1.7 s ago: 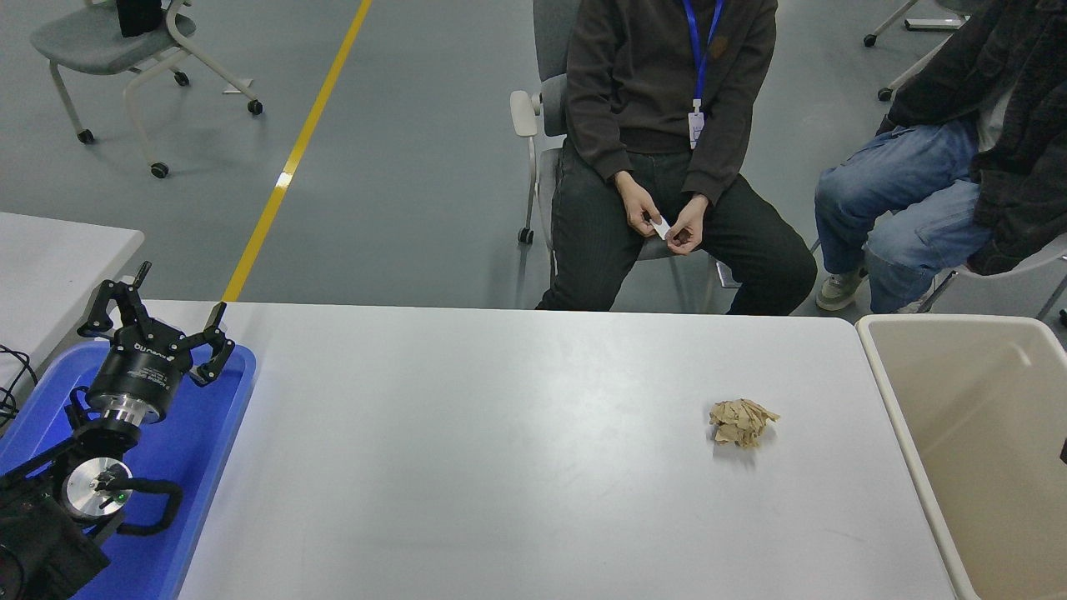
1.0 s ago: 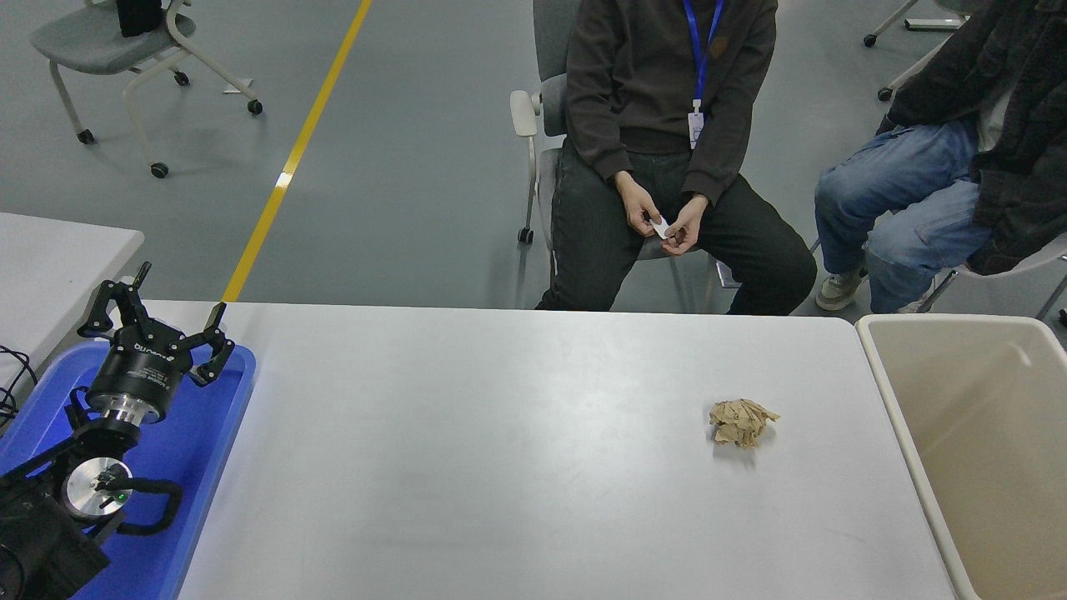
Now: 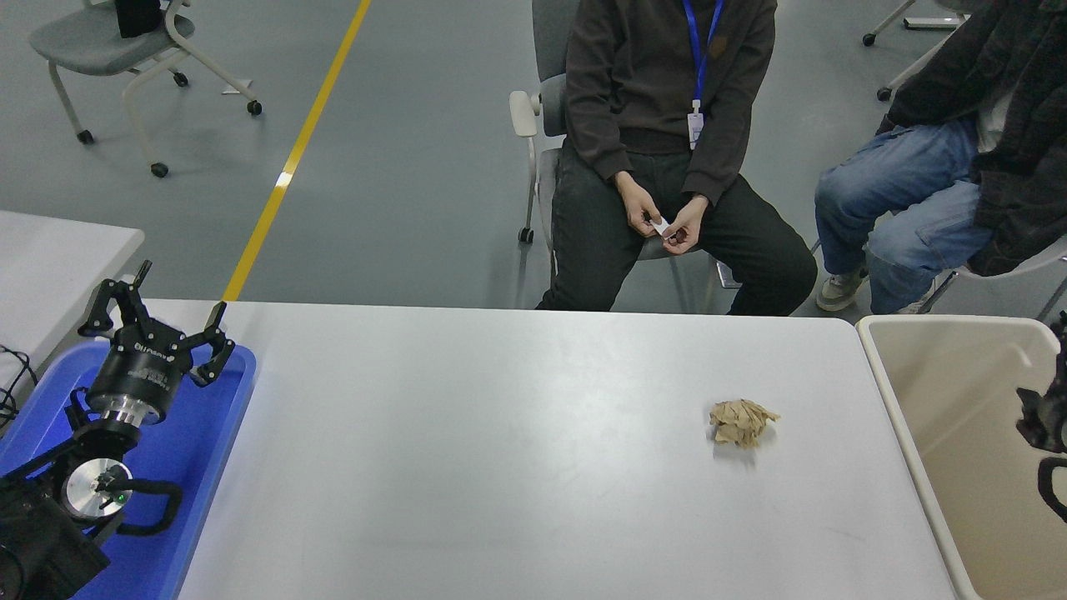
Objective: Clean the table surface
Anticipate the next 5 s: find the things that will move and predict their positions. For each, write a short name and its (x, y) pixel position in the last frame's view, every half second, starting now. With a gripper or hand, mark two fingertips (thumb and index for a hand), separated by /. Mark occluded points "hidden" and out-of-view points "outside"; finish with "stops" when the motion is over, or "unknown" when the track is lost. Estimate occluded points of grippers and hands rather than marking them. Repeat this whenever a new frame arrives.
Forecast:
robot's right gripper: (1061, 315)/(1023, 373) (979, 276)/(930, 332) (892, 274)/(842, 328) (900, 288)/(838, 329) (908, 294)/(845, 332) (928, 290)/(864, 328) (930, 289)/(868, 329) (883, 276)/(838, 326) (813, 291)/(804, 346) (773, 311)/(798, 351) (744, 349)/(786, 367)

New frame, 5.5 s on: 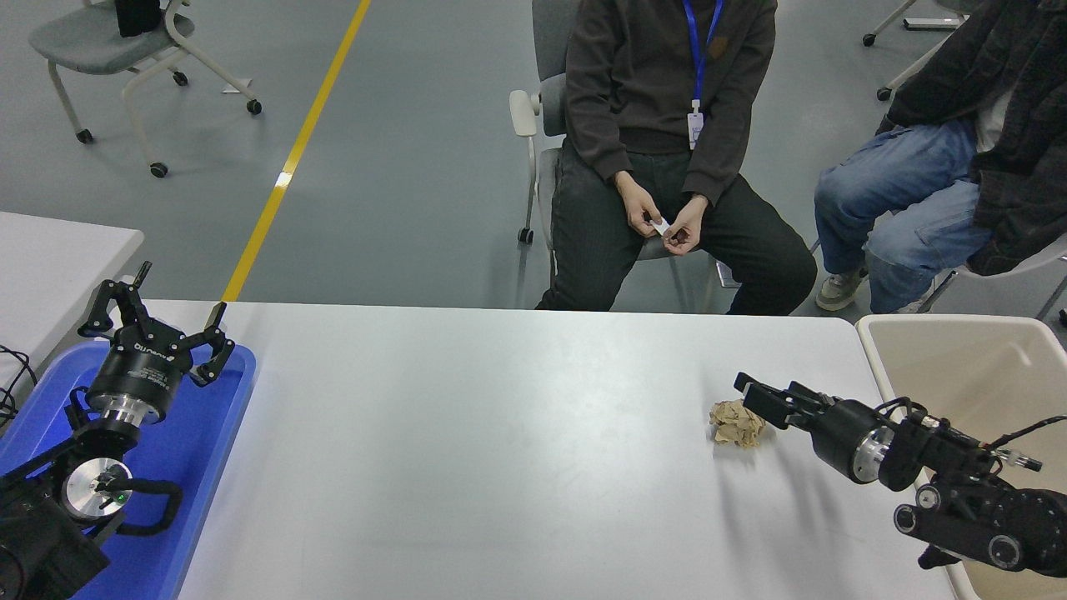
crumpled brown paper ball: (742, 423) (742, 423) (742, 423) (742, 423) (741, 423) (738, 423) (735, 425) (734, 425) (734, 422) (725, 413) (719, 376)
robot's right gripper: (733, 379)/(781, 385) (708, 407)/(760, 400) (700, 405)/(752, 389) (705, 403)/(757, 385) (706, 414)/(757, 397) (698, 421)/(749, 403) (687, 424)/(737, 405) (690, 429)/(739, 408) (703, 430)/(735, 416) (718, 421)/(718, 421) (706, 385)/(706, 385)

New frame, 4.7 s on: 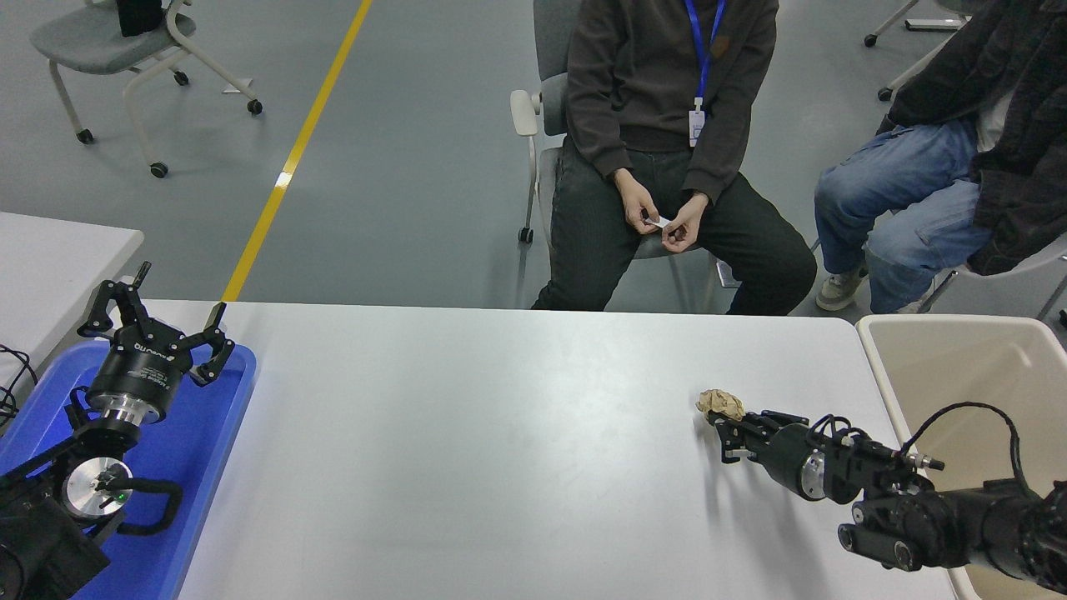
crumpled brown paper ball: (722, 410) (726, 358) (775, 326) (872, 293) (979, 292) (1045, 343) (1040, 403) (1027, 432) (1029, 447) (1034, 453) (983, 473)
left hand: (655, 218)/(649, 230) (642, 216)/(636, 226) (637, 205)/(631, 216) (638, 194)/(634, 205) (638, 198)/(633, 210) (637, 218)/(632, 230) (647, 235)/(640, 245) stops
right hand: (665, 228)/(665, 240) (651, 220)/(648, 233) (649, 210)/(647, 224) (652, 204)/(652, 216) (654, 210)/(655, 222) (658, 228)/(657, 240) (663, 239)/(659, 254) (673, 242)/(671, 256) stops
robot's right gripper: (711, 416)/(711, 416) (710, 363)/(710, 363) (760, 325)/(760, 325) (864, 285)/(864, 285) (963, 289)/(963, 289) (1032, 335)/(1032, 335) (1031, 401)/(1031, 401) (1014, 423)/(1014, 423) (1017, 442)/(1017, 442) (1025, 448)/(1025, 448) (1027, 412)/(1059, 470)

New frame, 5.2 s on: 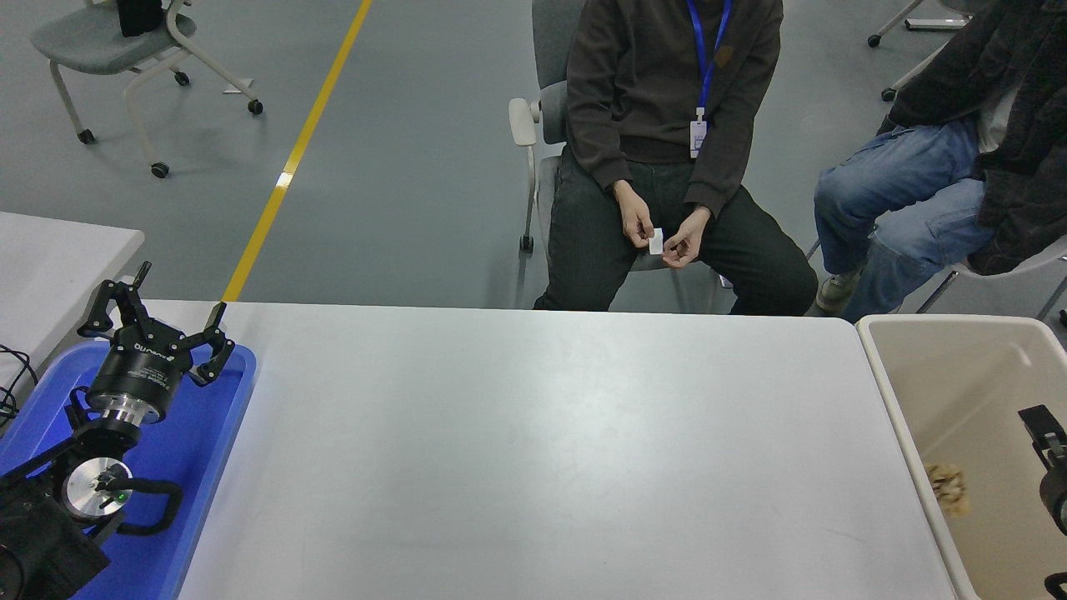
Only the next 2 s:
left hand: (650, 233)/(644, 245) (650, 226)/(644, 238) (651, 208)/(646, 218) (628, 186)/(623, 196) (609, 163)/(603, 173)
right hand: (665, 247)/(665, 258) (664, 236)/(662, 249) (666, 220)/(670, 230) (643, 198)/(648, 208) (624, 180)/(625, 190)
robot's right gripper: (1029, 410)/(1062, 469) (1016, 383)/(1041, 441) (1029, 323)/(1002, 381) (1061, 265)/(1007, 320) (1023, 209)/(948, 253)

